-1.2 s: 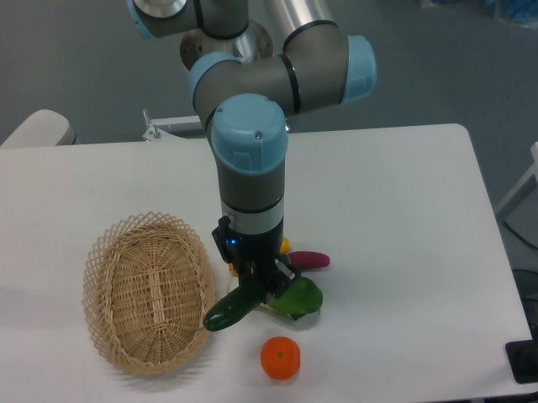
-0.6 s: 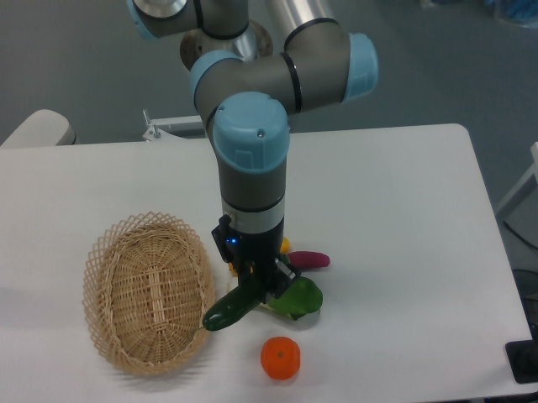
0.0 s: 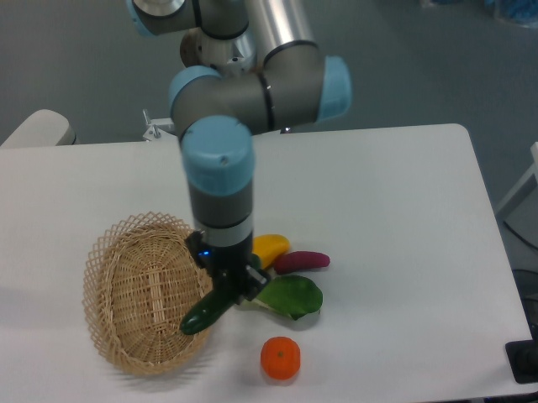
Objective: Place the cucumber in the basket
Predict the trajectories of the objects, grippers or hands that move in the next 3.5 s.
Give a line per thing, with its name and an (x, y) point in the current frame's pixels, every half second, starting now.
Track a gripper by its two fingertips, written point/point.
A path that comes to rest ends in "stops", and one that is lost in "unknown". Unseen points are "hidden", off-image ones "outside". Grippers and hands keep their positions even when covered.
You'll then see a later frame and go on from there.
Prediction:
dark green cucumber: (221, 295) (181, 290) (160, 288) (153, 287) (146, 288) (141, 290) stops
gripper: (239, 301)/(222, 290) (190, 287)/(171, 282) (166, 287)/(149, 283) (162, 289)/(145, 284) (164, 288)/(143, 282) (174, 291)/(132, 278) (205, 322)/(155, 308) (311, 302)/(267, 273)

